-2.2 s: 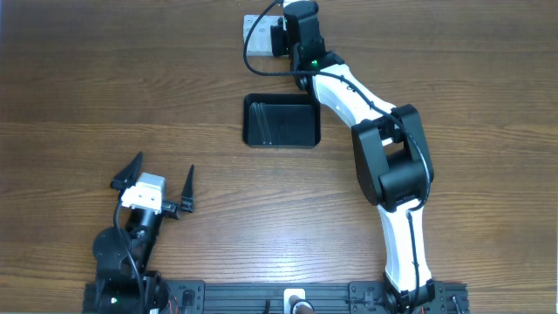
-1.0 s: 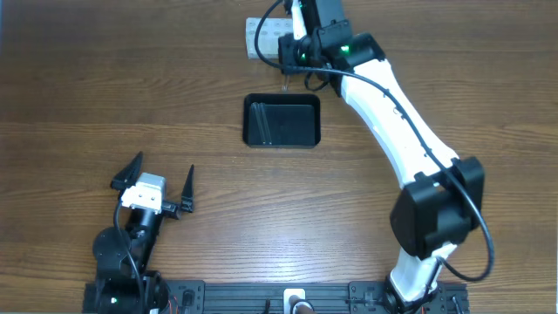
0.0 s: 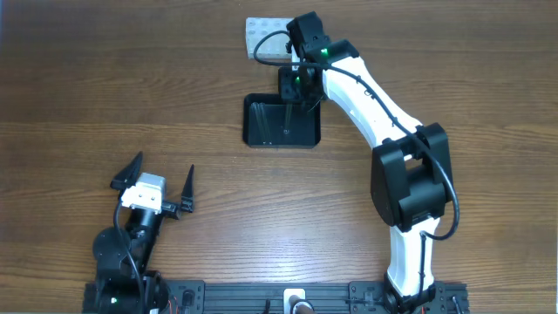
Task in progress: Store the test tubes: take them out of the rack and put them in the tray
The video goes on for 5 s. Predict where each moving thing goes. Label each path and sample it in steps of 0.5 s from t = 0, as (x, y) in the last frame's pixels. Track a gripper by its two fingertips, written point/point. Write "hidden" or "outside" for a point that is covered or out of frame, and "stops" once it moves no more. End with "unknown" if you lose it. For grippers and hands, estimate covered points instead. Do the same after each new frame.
clear test tube: (288, 114) (286, 115) (285, 117) (285, 119) (286, 123) (288, 123) (295, 123) (305, 123) (311, 123) stops
robot's right gripper: (287, 93)/(290, 93) (286, 96)/(288, 96) (285, 96)/(287, 96) (285, 99)/(287, 99) (282, 105)/(290, 105) (272, 95)/(294, 94) outside (295, 12)/(333, 4) (305, 22)/(329, 18) (310, 21)/(324, 19) (309, 16)/(315, 15)

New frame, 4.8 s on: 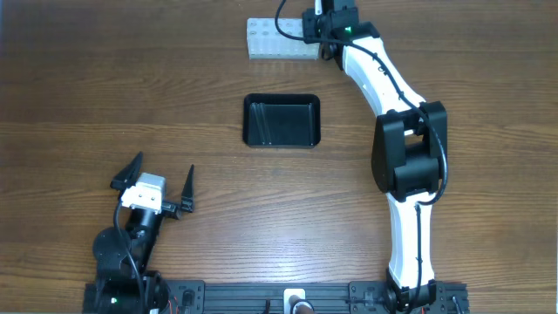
clear test tube: hidden hidden hidden hidden (308, 78) (300, 100) (293, 120) (291, 121) stops
robot's right gripper: (310, 17)/(320, 16) (311, 15)/(312, 14) (310, 13)/(313, 13) outside (303, 48)/(306, 48) (287, 86)/(290, 86) (289, 95)/(291, 95) (289, 102)/(292, 102) (279, 108)/(301, 106) (277, 42)/(319, 34) (362, 32)/(413, 29)

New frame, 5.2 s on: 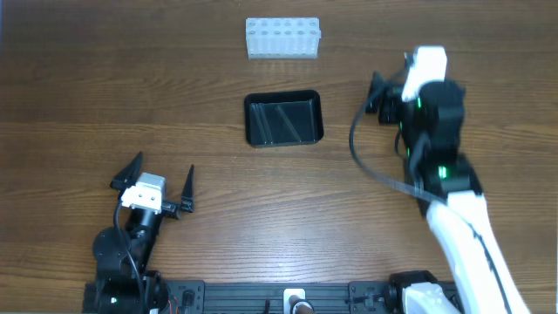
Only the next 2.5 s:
robot's right gripper: (376, 69)/(426, 69) (389, 121)/(441, 122) (387, 150)/(439, 150) (391, 158)/(440, 162) stops

